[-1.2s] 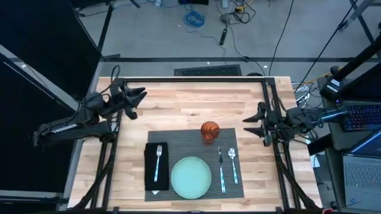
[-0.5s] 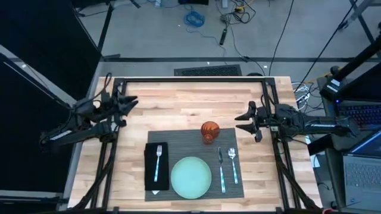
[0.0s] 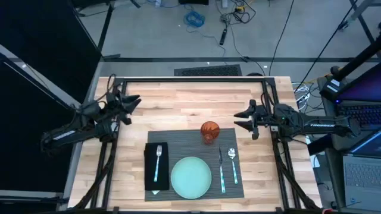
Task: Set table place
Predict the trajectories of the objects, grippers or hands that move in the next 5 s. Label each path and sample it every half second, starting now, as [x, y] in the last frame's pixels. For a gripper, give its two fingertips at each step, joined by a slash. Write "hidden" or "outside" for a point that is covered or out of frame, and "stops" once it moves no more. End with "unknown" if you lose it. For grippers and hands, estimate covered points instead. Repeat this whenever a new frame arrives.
left gripper: [140, 96]/[142, 99] [148, 106]/[149, 109] [150, 109]/[151, 113] [150, 111]/[152, 115] [150, 112]/[151, 116] [148, 109]/[149, 113] stops
right gripper: [233, 115]/[233, 122] [232, 116]/[232, 123] [231, 119]/[231, 126] [232, 122]/[233, 129] [236, 123]/[238, 130] [239, 121]/[240, 129] [238, 119]/[239, 126] stops

